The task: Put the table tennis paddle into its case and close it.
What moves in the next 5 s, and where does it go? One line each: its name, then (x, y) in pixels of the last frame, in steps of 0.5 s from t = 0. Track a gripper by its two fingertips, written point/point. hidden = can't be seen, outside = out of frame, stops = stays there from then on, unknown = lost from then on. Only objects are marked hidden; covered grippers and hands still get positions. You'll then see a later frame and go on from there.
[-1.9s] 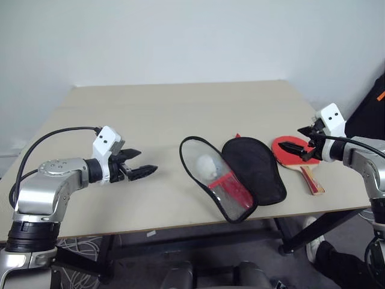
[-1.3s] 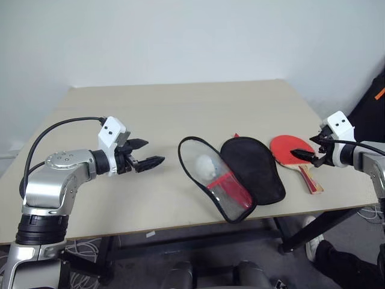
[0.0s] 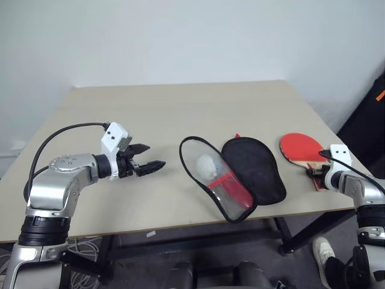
red table tennis paddle: (305, 157) (243, 143) (248, 162) (250, 161) (251, 162) (251, 163) (251, 163) (251, 163) (251, 163) (254, 163) (251, 164)
red and black paddle case: (233, 175) (233, 175) (233, 175) (233, 175) (233, 175) (244, 172) (254, 169) (256, 169) (256, 169) (259, 170) (254, 170)
left gripper: (150, 147)/(166, 163) (153, 146)/(168, 161) (153, 146)/(168, 161) (153, 147)/(168, 162) (153, 150)/(166, 162) (200, 149)/(204, 155) (250, 157)/(253, 160) (232, 180)/(244, 197) (241, 195)/(256, 207) (260, 191)/(266, 196) (255, 185)/(260, 190)
right gripper: (315, 164)/(306, 171) (258, 157)/(249, 163) (262, 175)/(253, 181) (264, 173)/(256, 179) (287, 134)/(269, 144) (304, 116)/(283, 126) (322, 108)/(299, 116) (312, 116)/(291, 128) (305, 117)/(285, 129) (298, 119)/(279, 131) (297, 120)/(277, 132)

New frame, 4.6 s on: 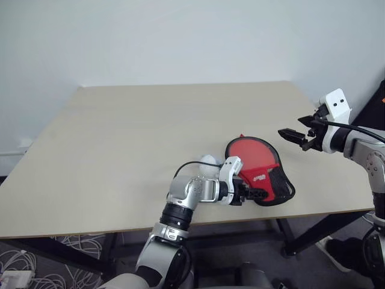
red table tennis paddle: (255, 163) (250, 164) (246, 165) (243, 172) (243, 190) stops
red and black paddle case: (259, 170) (253, 170) (249, 171) (245, 178) (244, 199) (245, 203) stops
blue and white plush zipper charm: (211, 167) (205, 169) (200, 170) (201, 172) (199, 178) (200, 179) (200, 180) (200, 180) (200, 180) (206, 182) (206, 185)
left gripper: (264, 190)/(268, 194) (253, 184)/(257, 188) (240, 186)/(244, 190) (230, 193)/(234, 197) (227, 217)/(230, 221) (226, 213)/(230, 218) (211, 176)/(214, 180) (183, 154)/(191, 160) (189, 170)/(194, 174) (197, 174)/(206, 179) (198, 179)/(205, 183)
right gripper: (297, 119)/(278, 131) (297, 120)/(277, 132) (292, 120)/(272, 132) (283, 123)/(265, 135) (276, 126)/(258, 139) (269, 127)/(252, 140) (257, 130)/(241, 143) (236, 158)/(230, 163) (232, 172)/(228, 175) stops

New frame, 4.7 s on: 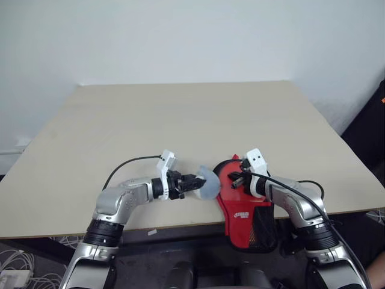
blue and white plush zipper charm: (207, 184) (205, 186) (187, 164) (197, 158) (202, 148) (208, 140) (230, 137) (248, 149) (238, 144) (229, 138) (226, 138)
left gripper: (198, 176)/(206, 181) (199, 182)/(203, 185) (183, 156)/(187, 159) (196, 148)/(200, 151) (204, 137)/(207, 140) (213, 129)/(216, 132) (235, 128)/(238, 131) (248, 148)/(251, 151) (233, 132)/(237, 135) (219, 116)/(223, 119) (224, 148)/(228, 151)
right gripper: (232, 173)/(227, 176) (230, 172)/(226, 175) (227, 173)/(223, 176) (224, 175)/(220, 178) (224, 175)/(219, 178) (223, 175)/(219, 178) (224, 176)/(220, 179) (224, 176)/(220, 179) (229, 166)/(220, 174) (235, 157)/(221, 169) (240, 123)/(225, 138)

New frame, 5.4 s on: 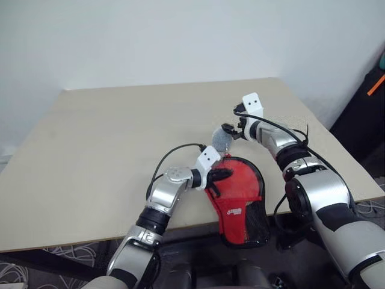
blue and white plush zipper charm: (223, 138) (222, 140) (230, 141) (229, 139) (224, 139) (222, 139) (223, 139) (228, 137) (241, 136) (262, 145) (279, 166)
left gripper: (230, 170)/(233, 173) (222, 172)/(225, 175) (220, 172)/(223, 175) (221, 171)/(225, 174) (221, 171)/(226, 174) (221, 172)/(225, 175) (220, 174)/(224, 177) (222, 178)/(226, 181) (225, 180)/(229, 183) (228, 180)/(232, 184) (230, 180)/(234, 184)
right gripper: (234, 112)/(221, 126) (222, 123)/(216, 134) (231, 131)/(228, 139) (242, 111)/(236, 123) (234, 108)/(227, 121) (222, 120)/(219, 132) (221, 132)/(218, 141) (227, 135)/(225, 140) (244, 132)/(241, 135) (269, 142)/(266, 145) (288, 164)/(284, 167)

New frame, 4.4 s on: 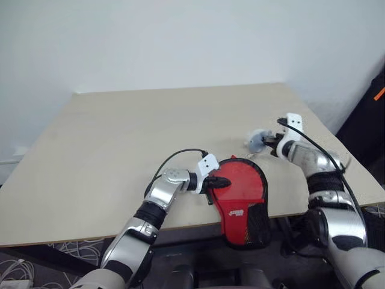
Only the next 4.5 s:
red table tennis paddle: (240, 193) (242, 193) (245, 194) (249, 198) (253, 202) stops
red and black paddle case: (241, 202) (244, 203) (246, 203) (249, 207) (253, 212) stops
blue and white plush zipper charm: (258, 141) (275, 162) (293, 182) (310, 203) (321, 222) (311, 217) (298, 214) (291, 227) (286, 258) (280, 279)
left gripper: (228, 180)/(232, 184) (230, 180)/(234, 184) (232, 181)/(236, 184) (235, 181)/(239, 185) (238, 182)/(241, 186) (239, 183)/(243, 187) (244, 186)/(248, 190) (248, 188)/(251, 192) stops
right gripper: (265, 137)/(262, 140) (284, 159)/(281, 163) (302, 181)/(299, 185) (318, 208)/(315, 211) (327, 232)/(323, 235) (320, 223)/(316, 226) (307, 219)/(303, 222) (300, 235)/(296, 239) (297, 269)/(293, 272) (292, 288)/(288, 288)

